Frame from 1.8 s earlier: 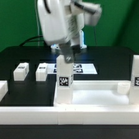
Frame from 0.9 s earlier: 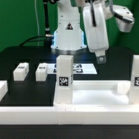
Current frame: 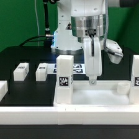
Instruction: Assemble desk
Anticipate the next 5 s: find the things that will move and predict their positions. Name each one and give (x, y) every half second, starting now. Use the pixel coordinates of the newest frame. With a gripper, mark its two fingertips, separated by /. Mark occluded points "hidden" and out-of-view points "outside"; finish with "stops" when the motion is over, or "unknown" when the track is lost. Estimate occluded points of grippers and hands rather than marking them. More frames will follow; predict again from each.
white desk top: (99, 96) (99, 96) (99, 96) (99, 96) (97, 94) (93, 91) (94, 91) stops
gripper: (91, 69)/(93, 78) (96, 81)/(98, 93) (95, 83)/(96, 90) (95, 84)/(96, 86) (95, 84)/(96, 85) (81, 78)/(82, 79) (68, 77)/(71, 78) (67, 77)/(68, 78) (58, 77)/(71, 77) (46, 84)/(70, 84) (52, 88)/(74, 88)

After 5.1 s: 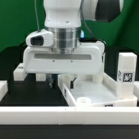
white desk top: (95, 91) (92, 93) (89, 89) (88, 90) (82, 92) (79, 92) (88, 92) (97, 95) (99, 96) stops
gripper: (54, 88)/(71, 88) (61, 87)/(64, 87) (58, 90)/(60, 89) (56, 93)/(58, 92) (67, 102)/(67, 100) (61, 100)/(61, 99) (76, 103)/(76, 101) (89, 105)/(88, 104) (88, 108)/(87, 100) (87, 111)/(85, 98) (84, 102)/(84, 90)

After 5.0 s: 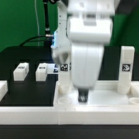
gripper: (84, 102)/(84, 90) (58, 67)/(70, 60) (20, 65)/(44, 60) (2, 61)/(32, 59) outside/(22, 61) (2, 63)/(27, 61) (12, 61)/(31, 61) (10, 63)/(29, 63) (11, 60)/(30, 60) (20, 62)/(39, 62) (22, 63)/(40, 63)

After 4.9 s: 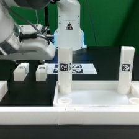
white desk leg: (42, 72) (42, 72) (42, 72) (42, 72) (42, 72) (44, 72) (44, 65) (49, 39) (62, 30) (76, 17) (92, 21)
gripper: (20, 62)/(39, 62) (28, 65)/(45, 65) (29, 69)/(47, 69) (31, 71)/(49, 71) (32, 71)/(49, 71) (36, 71)/(44, 71) (35, 67)/(43, 67) (44, 31)/(53, 30) (53, 25)/(63, 24) (65, 3)/(77, 1) outside

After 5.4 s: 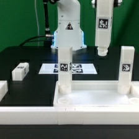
white desk leg: (104, 24) (122, 31) (137, 38) (138, 48) (138, 52) (138, 53) (138, 58) (138, 66) (138, 72) (138, 74) (138, 76)
gripper: (99, 6)/(113, 6) (119, 8)/(133, 7) (132, 16)/outside outside outside outside (135, 36)/outside (136, 45)/outside (135, 51)/outside (138, 54)/outside (138, 57)/outside

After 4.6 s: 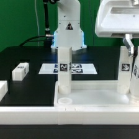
gripper: (137, 55)/outside (138, 57)/outside (133, 57)/outside (129, 57)/outside (130, 44)/outside (132, 43)/outside (124, 43)/outside (126, 46)/outside (133, 51)/outside outside outside

